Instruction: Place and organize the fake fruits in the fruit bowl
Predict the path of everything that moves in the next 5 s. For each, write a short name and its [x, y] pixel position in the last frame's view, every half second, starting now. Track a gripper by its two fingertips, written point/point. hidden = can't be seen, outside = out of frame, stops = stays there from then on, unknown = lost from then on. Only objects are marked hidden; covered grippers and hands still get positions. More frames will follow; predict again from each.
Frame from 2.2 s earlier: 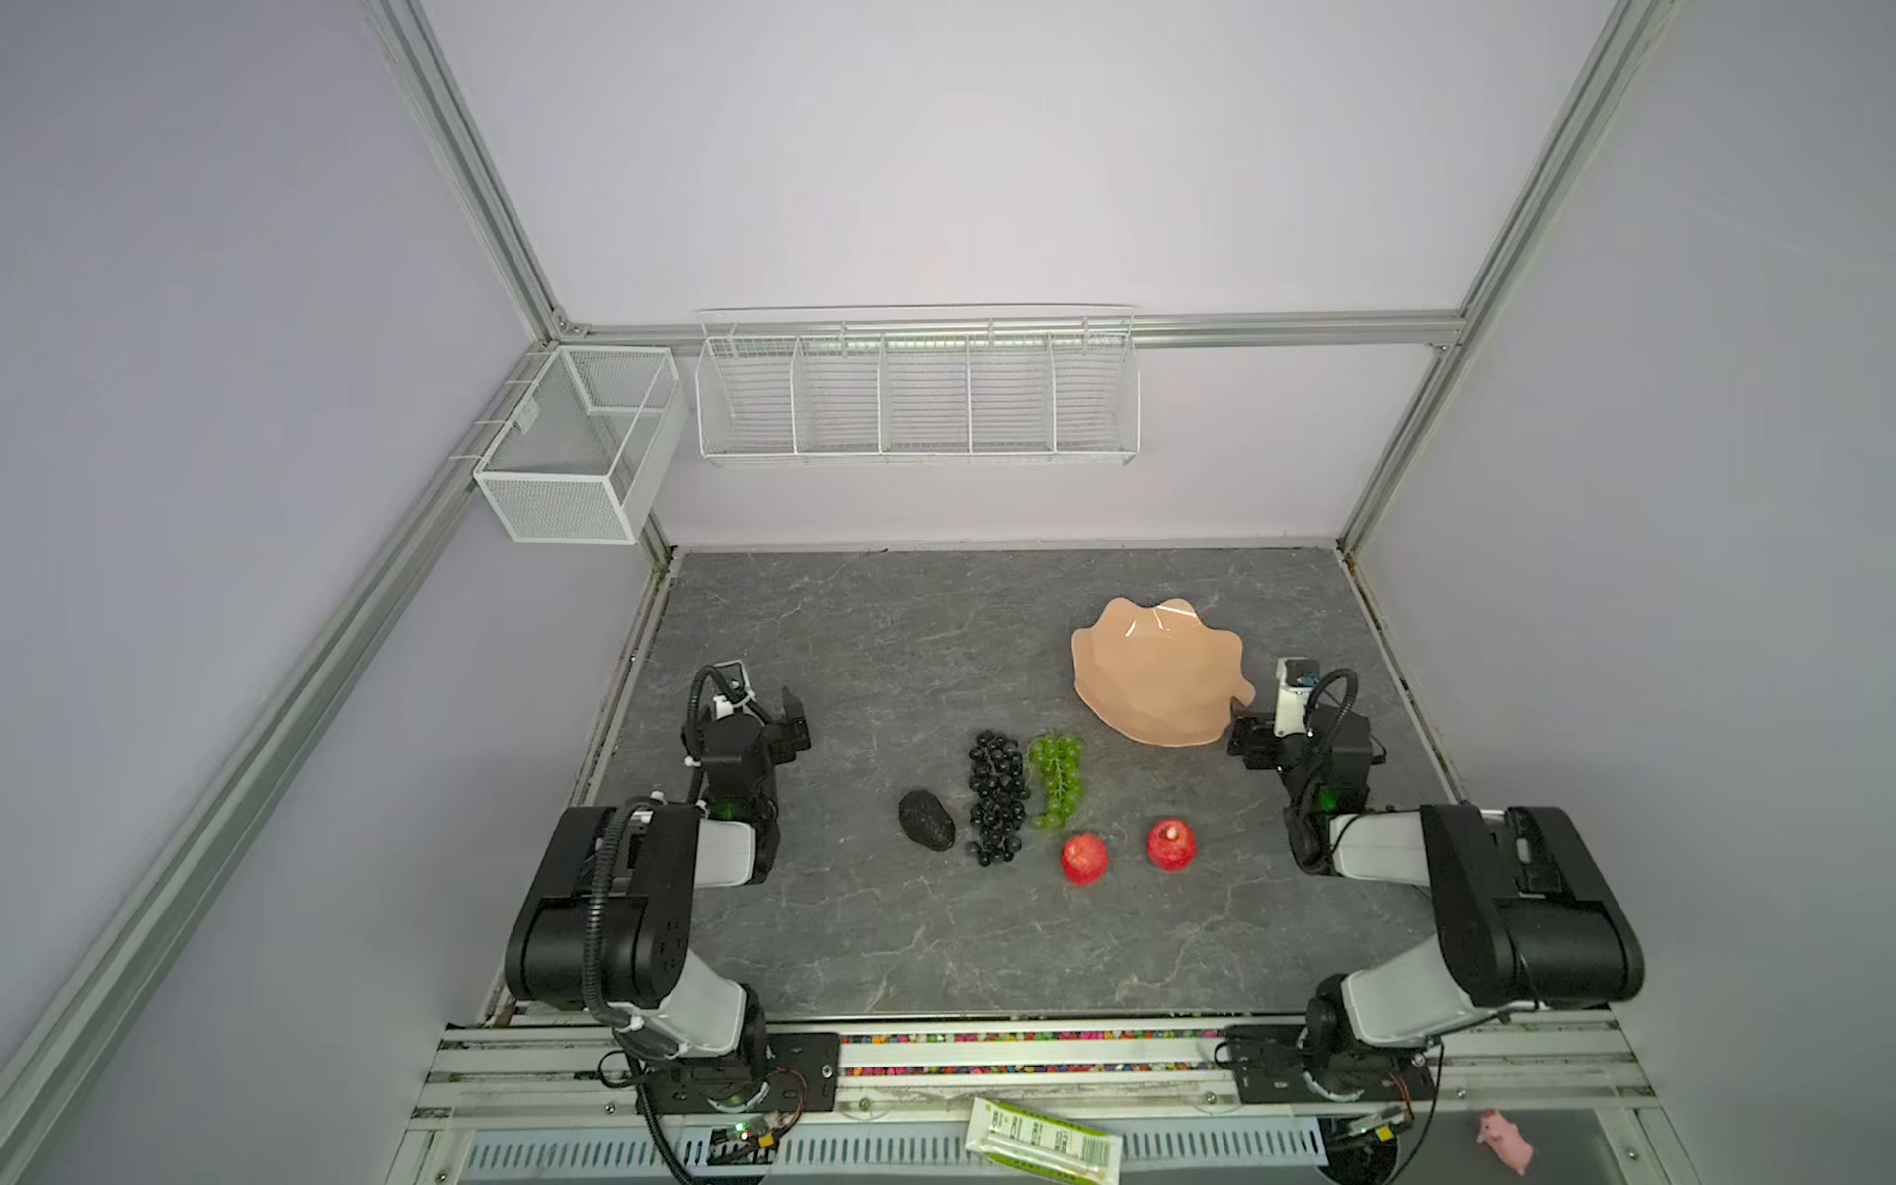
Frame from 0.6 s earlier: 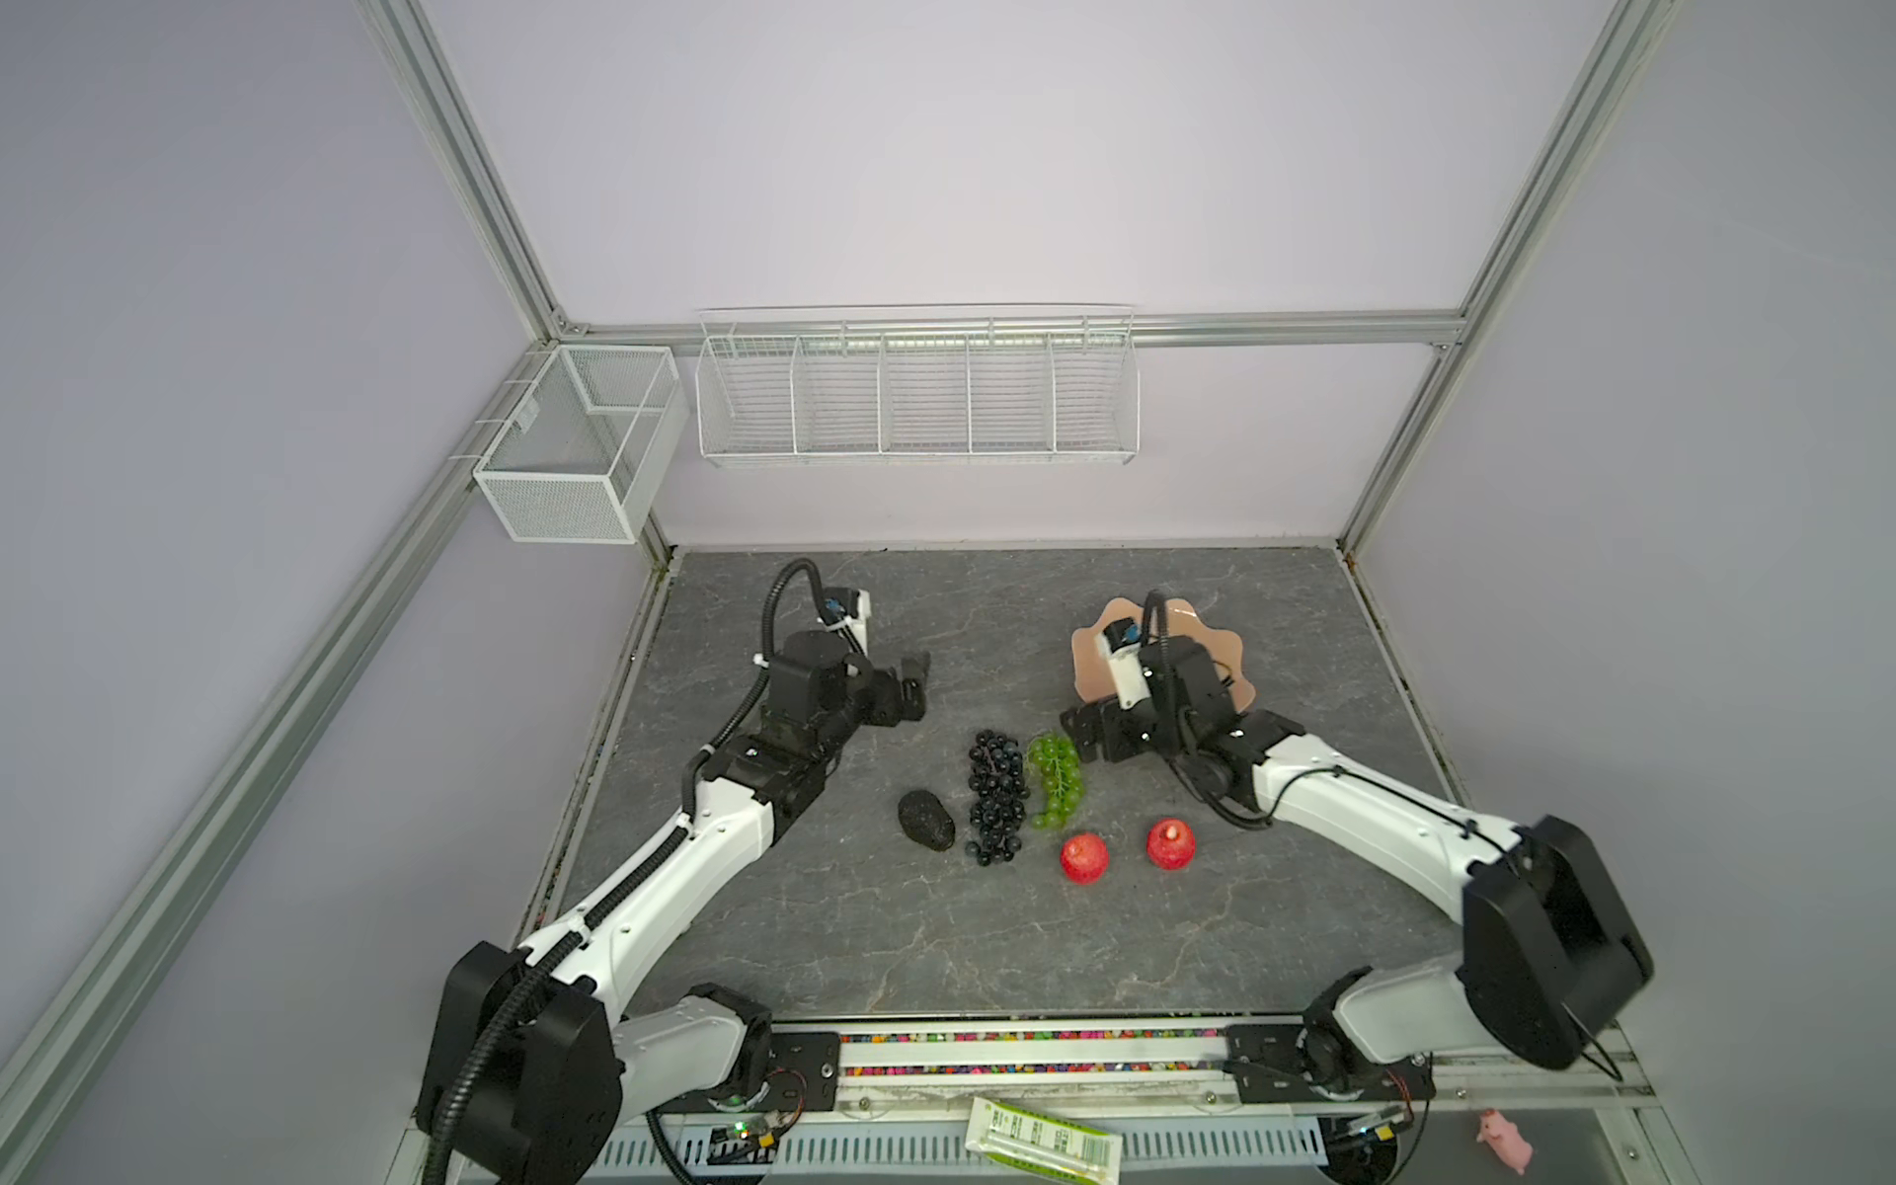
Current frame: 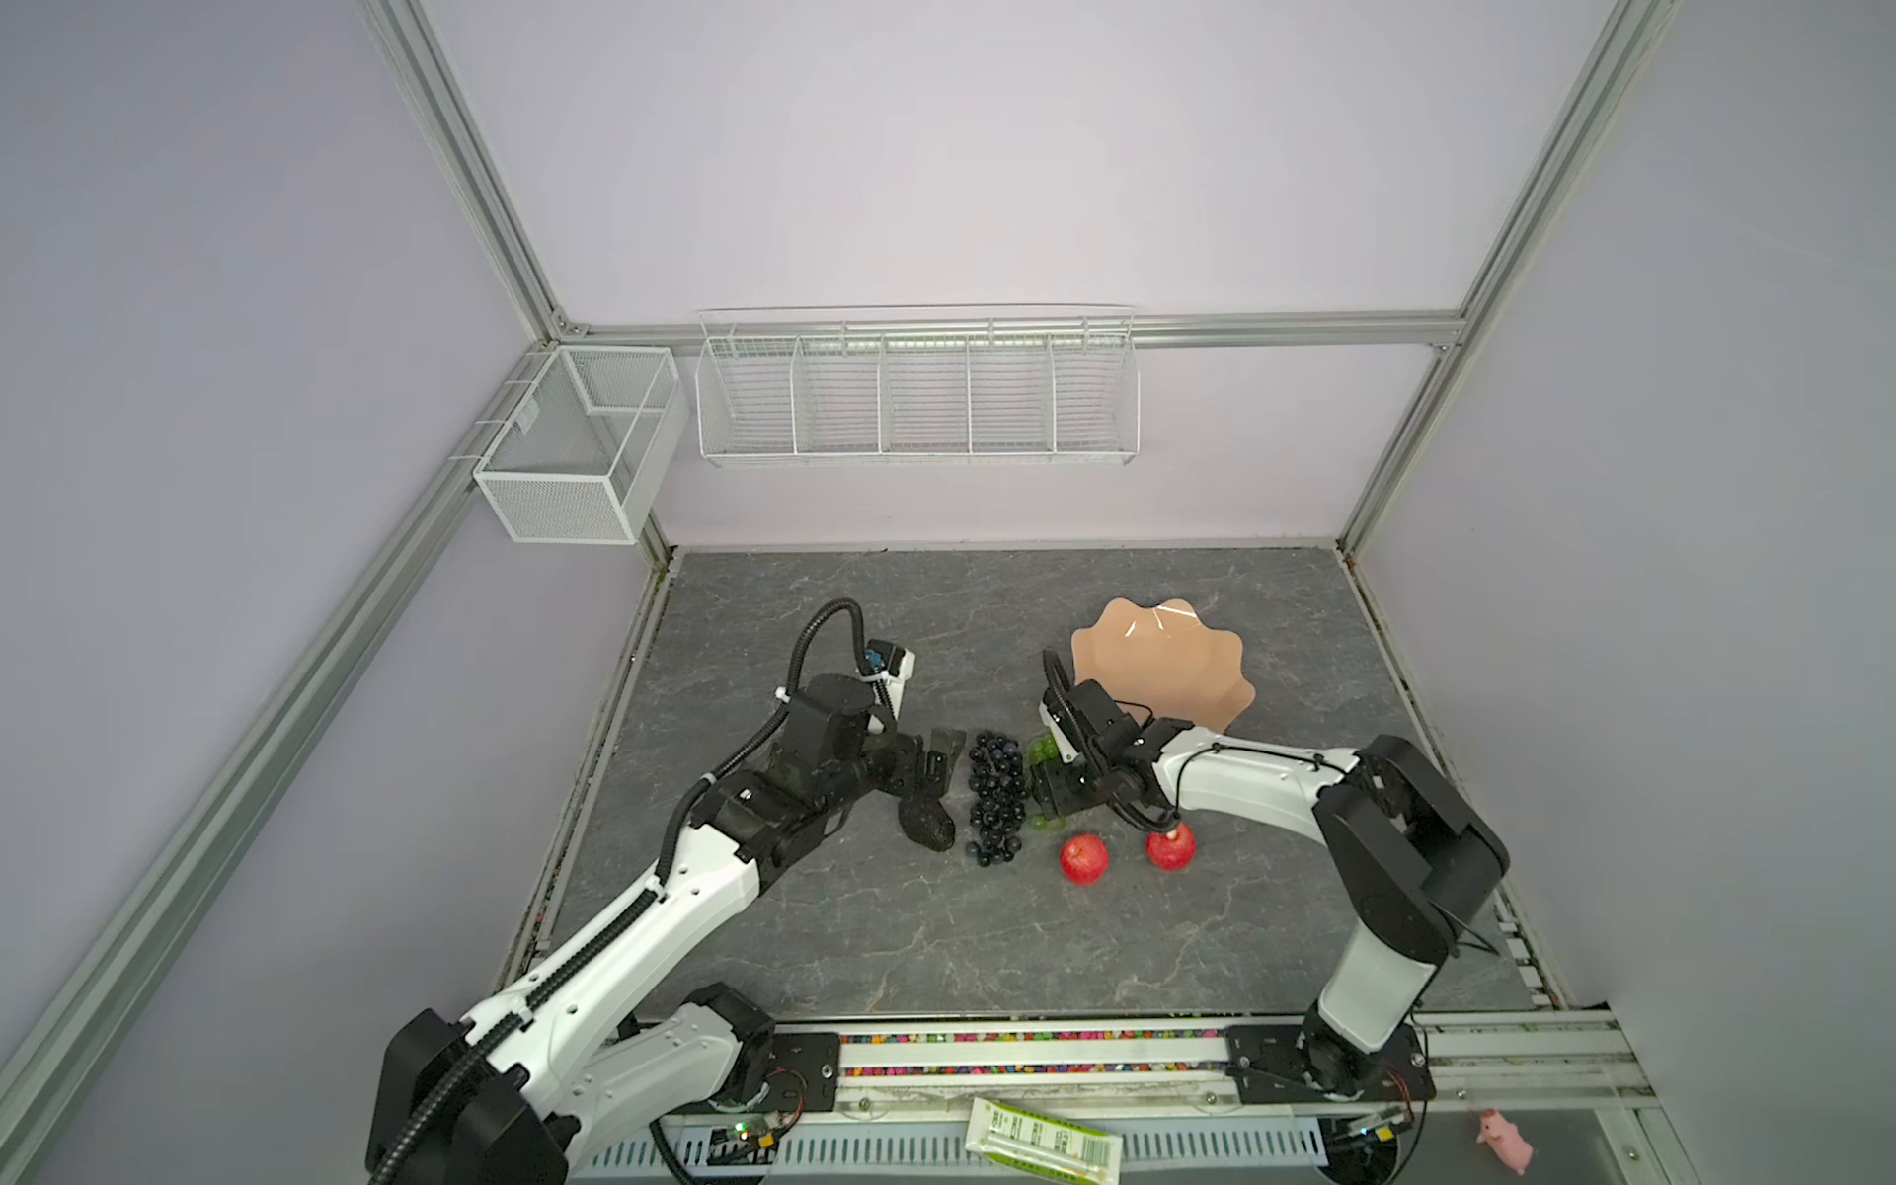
green grape bunch: [1055, 776] [1052, 773] [1076, 674] [1139, 663] [1146, 684] [1155, 683] [1155, 681] [1155, 681] hidden hidden [1155, 681]
black grape bunch: [995, 797] [995, 797] [995, 797] [995, 797] [995, 797] [995, 797] [995, 797] [994, 796] [1004, 765] [1025, 711] [1117, 644]
robot's left gripper: [888, 718]/[962, 738] [879, 715]/[954, 733] [897, 704]/[970, 723] [959, 685]/[1025, 706] [959, 686]/[1026, 706] [913, 708]/[986, 718] [890, 762]/[963, 767] [880, 772]/[953, 774] [880, 770]/[953, 770] [889, 762]/[960, 760] [901, 758]/[971, 757]
robot's right gripper: [1036, 793]/[1081, 779] [1051, 779]/[1073, 771] [1089, 657]/[1111, 652] [1138, 664]/[1157, 663] [1132, 682]/[1168, 679] [1069, 674]/[1130, 657] [985, 787]/[1042, 764] [976, 803]/[1022, 784] [992, 774]/[1012, 765] [1021, 692]/[1035, 688] [1121, 625]/[1136, 623]

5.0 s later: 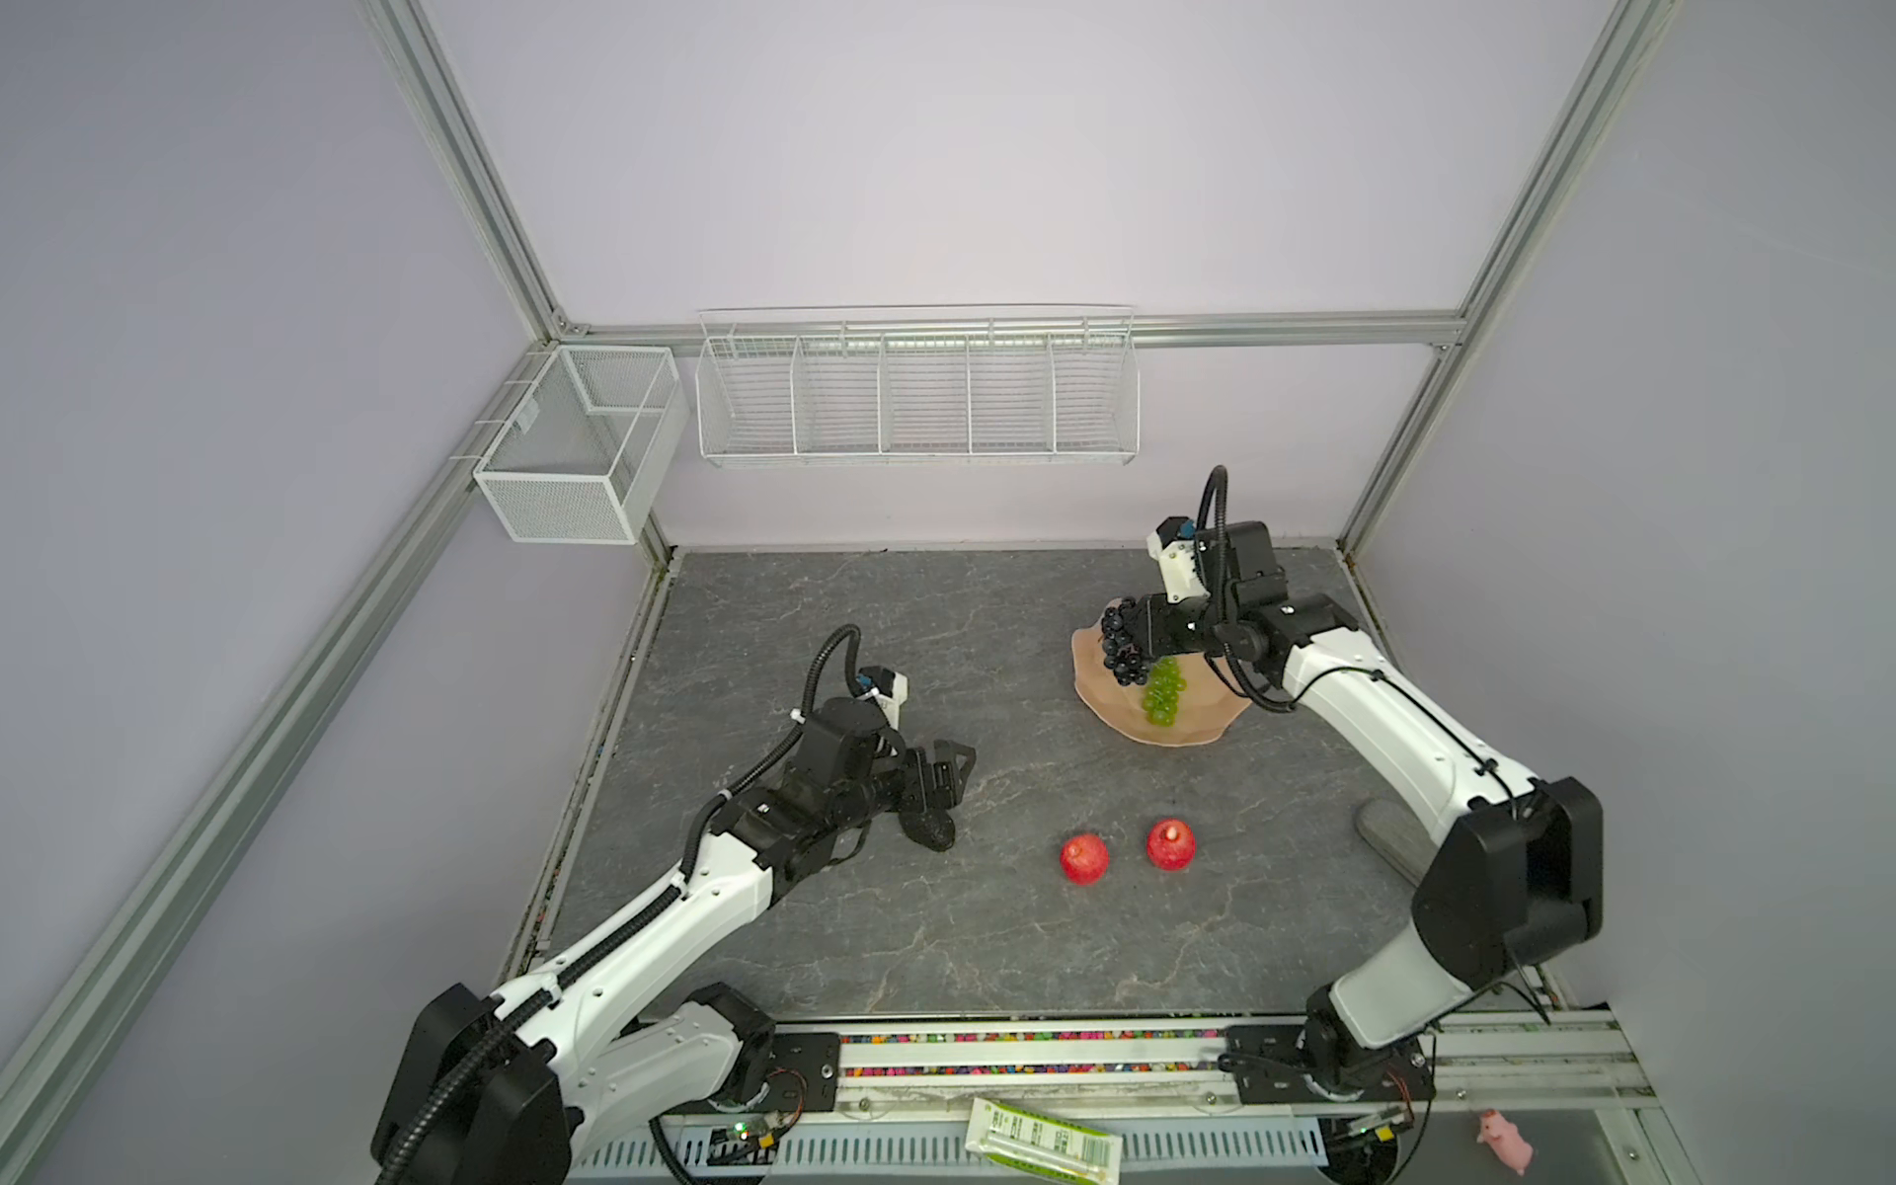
dark avocado: [927, 821] [927, 821] [927, 821] [927, 821] [927, 821] [931, 817] [1003, 764] [1164, 653] [1193, 669] [1197, 685] [1194, 687]
robot's left gripper: [904, 758]/[973, 757] [936, 745]/[1001, 748] [936, 745]/[1000, 749] [877, 767]/[949, 762] [814, 800]/[895, 787] [805, 805]/[888, 791] [830, 782]/[911, 774] [992, 692]/[1062, 699] [1019, 688]/[1088, 699] [1016, 687]/[1084, 698] [1004, 735]/[1069, 751]
robot's right gripper: [1125, 623]/[1140, 622] [1120, 642]/[1136, 641] [1113, 653]/[1160, 648] [1005, 718]/[1055, 687] [916, 818]/[958, 776] [909, 838]/[942, 803] [961, 772]/[987, 753] [1149, 657]/[1183, 654] [1191, 691]/[1226, 691] [1187, 687]/[1236, 686] [1159, 693]/[1223, 689]

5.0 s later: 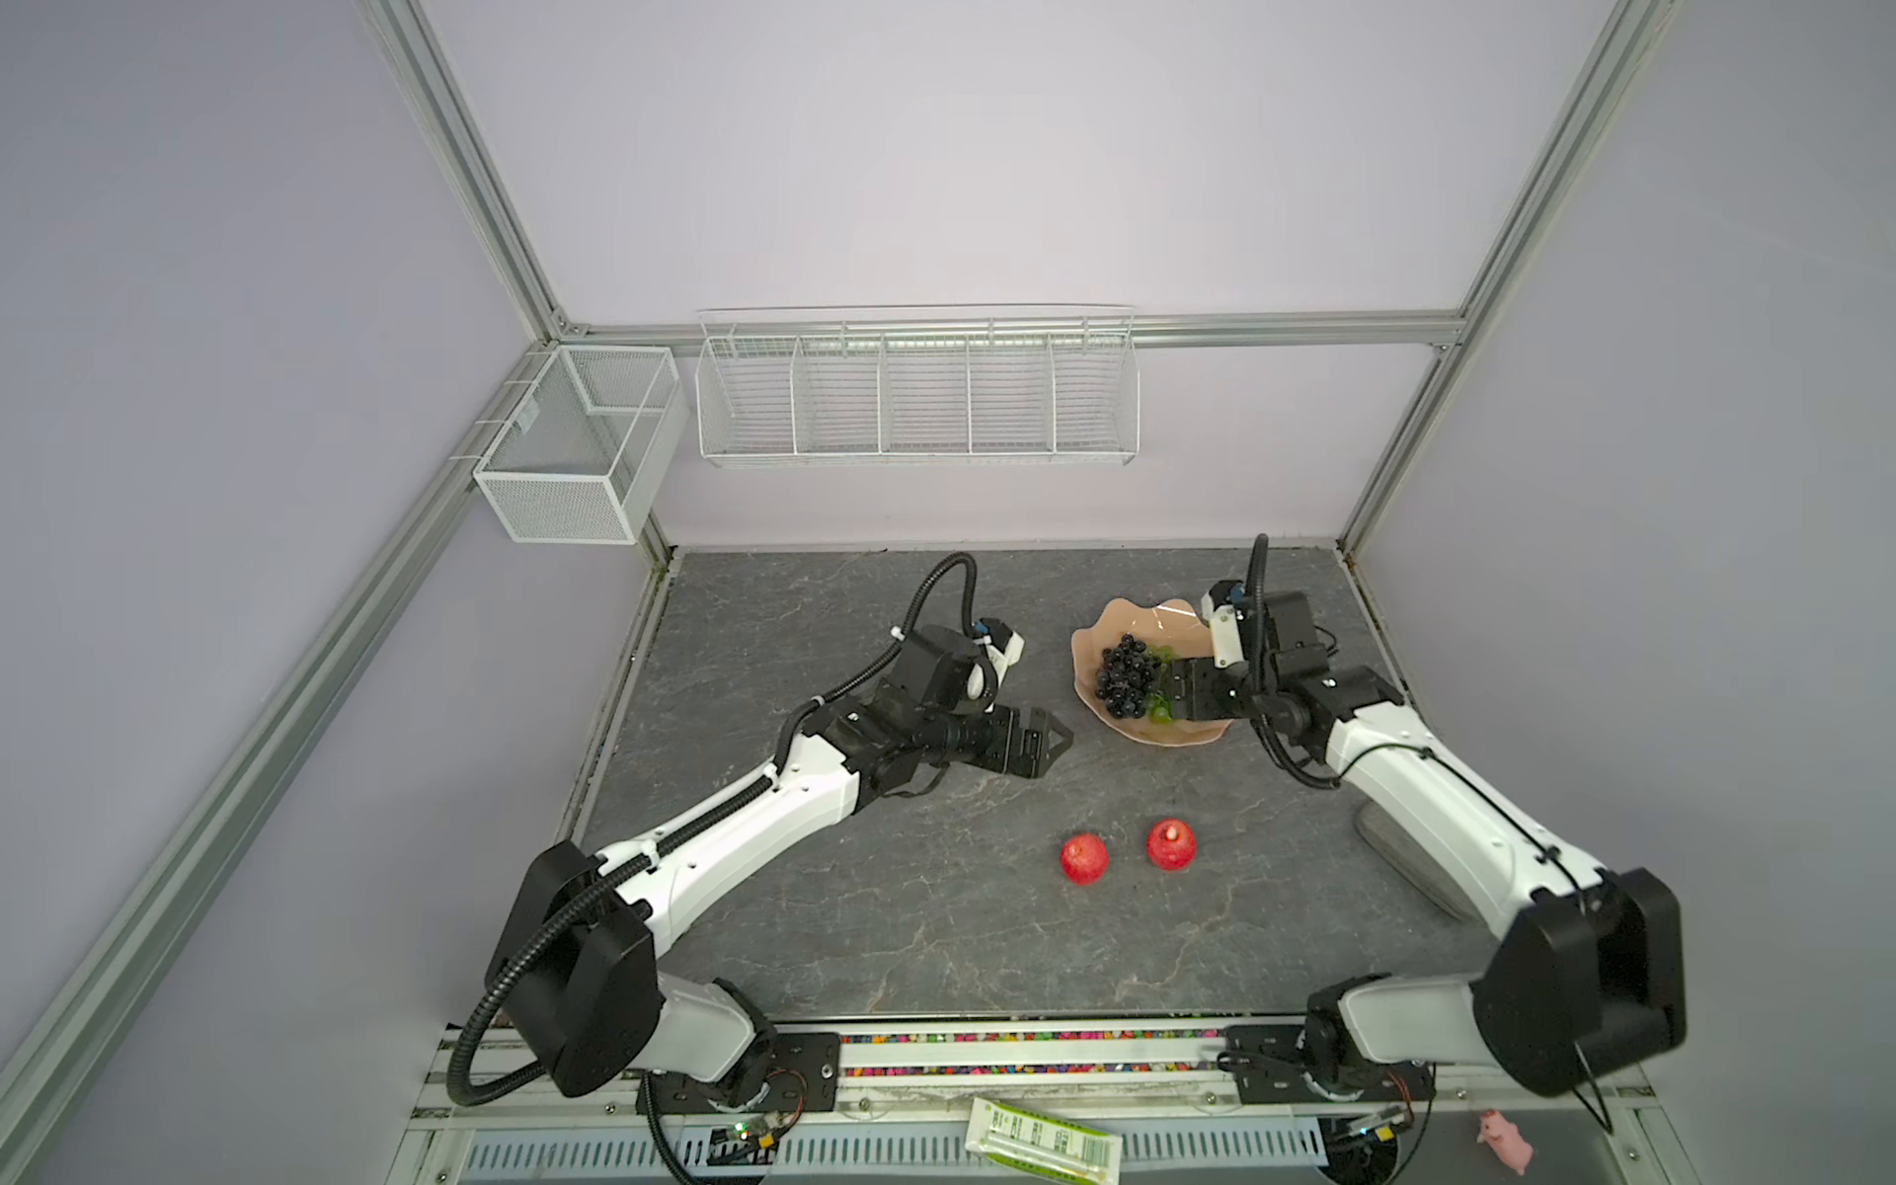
red apple: [1170, 844] [1170, 844] [1170, 844] hidden [1182, 699] [1181, 703] stops
red apple: [1084, 856] [1084, 856] [1084, 856] [1084, 856] [1084, 856] [1084, 856] [1084, 856] [1084, 856] [1084, 856] hidden [1161, 649]
robot's left gripper: [1004, 726]/[1070, 741] [1020, 776]/[1082, 803] [1020, 769]/[1082, 796] [1022, 754]/[1085, 781] [1024, 714]/[1091, 740] [1021, 714]/[1090, 739] [1020, 718]/[1088, 744] [996, 749]/[1064, 777] [971, 792]/[1037, 823] [967, 791]/[1034, 822] [983, 773]/[1049, 804]
robot's right gripper: [1164, 684]/[1228, 680] [1141, 819]/[1194, 815] [1144, 847]/[1193, 841] [1159, 732]/[1201, 729] [1160, 704]/[1199, 702] [1161, 703]/[1200, 701] [1154, 707]/[1205, 704] [1120, 699]/[1184, 684] [1062, 836]/[1111, 811] [1063, 866]/[1102, 844] [1085, 757]/[1121, 745]

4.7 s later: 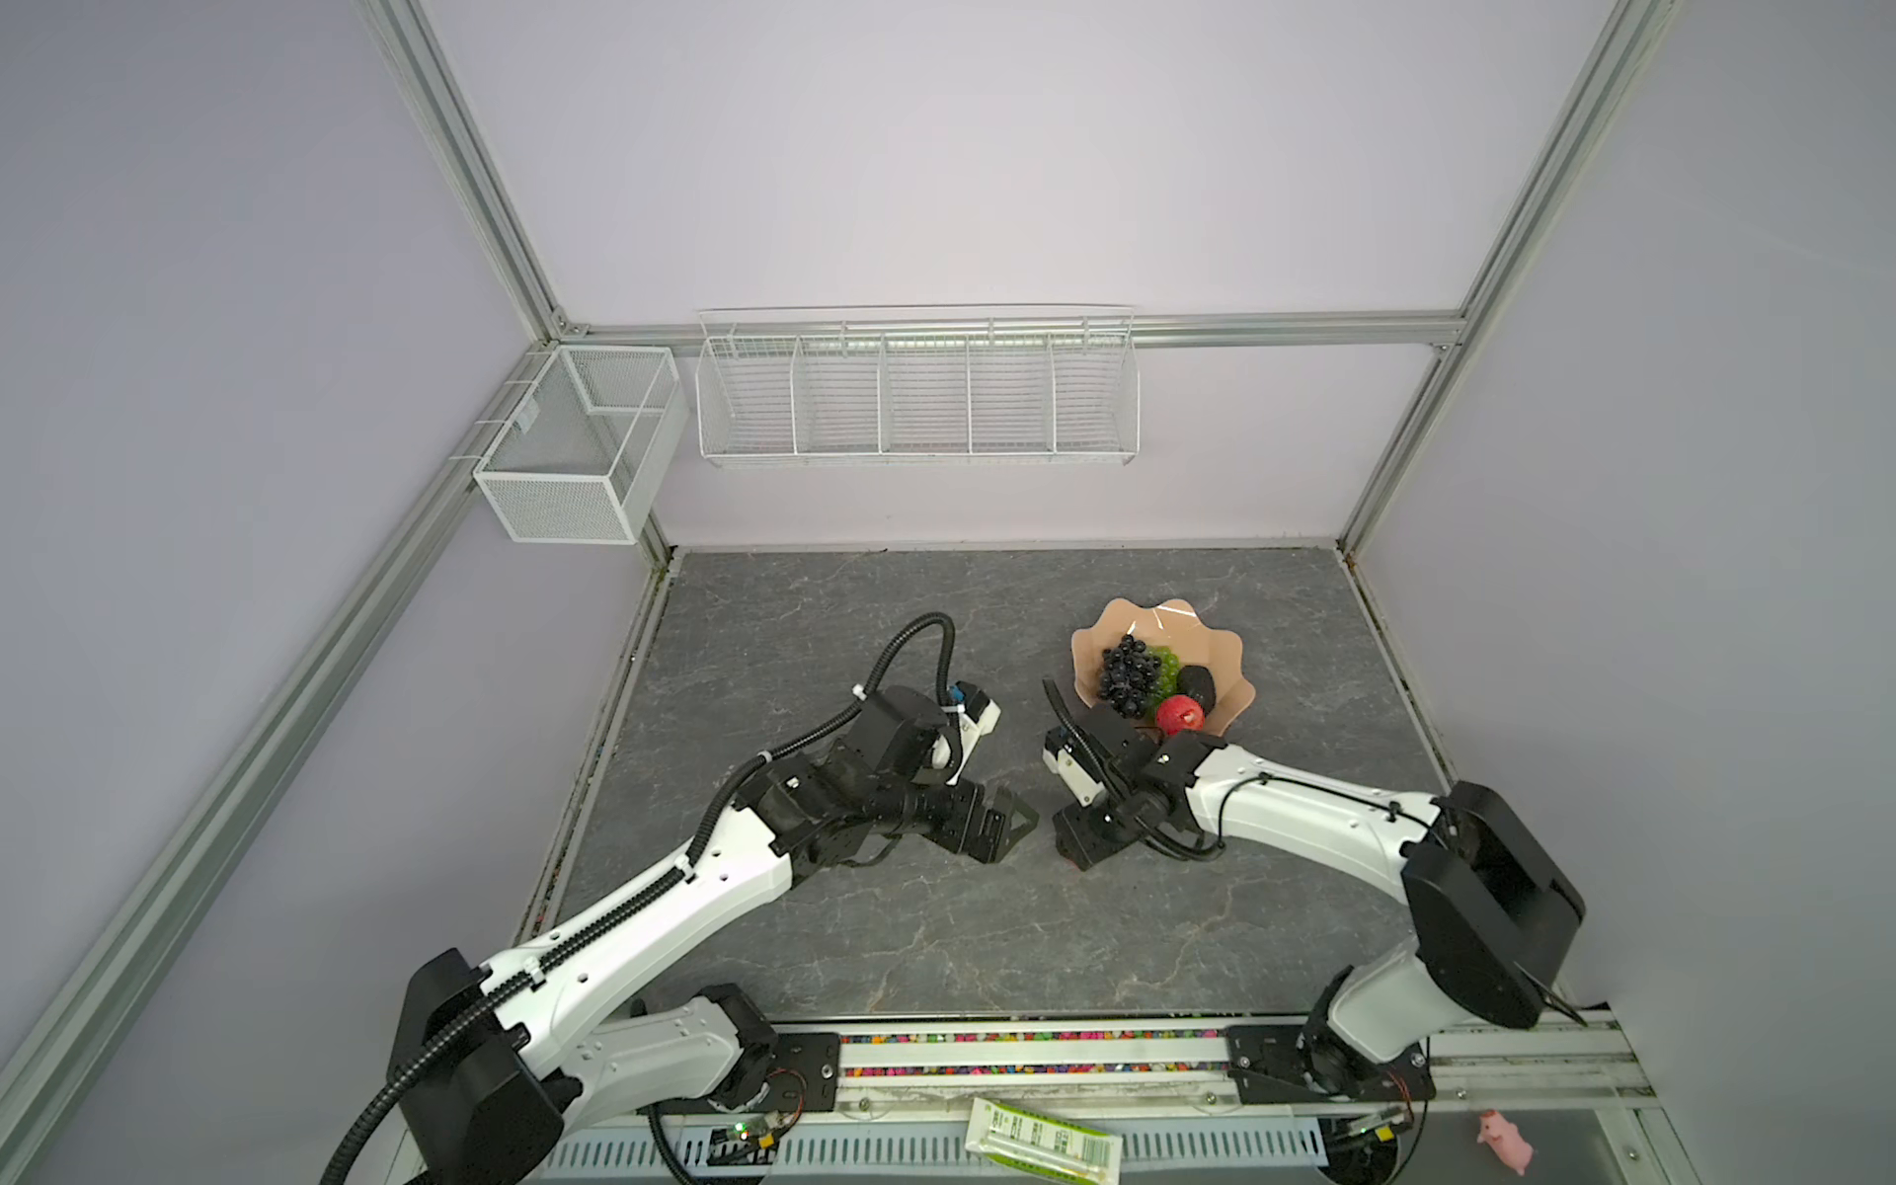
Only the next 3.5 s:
robot's left gripper: [967, 791]/[1034, 822] [1018, 721]/[1084, 752] [1040, 696]/[1107, 724] [1037, 689]/[1103, 716] [978, 686]/[1049, 712] [717, 771]/[799, 757] [689, 742]/[765, 715] [699, 709]/[775, 687]
robot's right gripper: [1063, 848]/[1098, 828] [1136, 654]/[1174, 650] [1176, 646]/[1213, 647] [1170, 639]/[1214, 640] [1177, 623]/[1236, 625] [1259, 722]/[1331, 732] [1248, 726]/[1315, 732] [1237, 701]/[1303, 703]

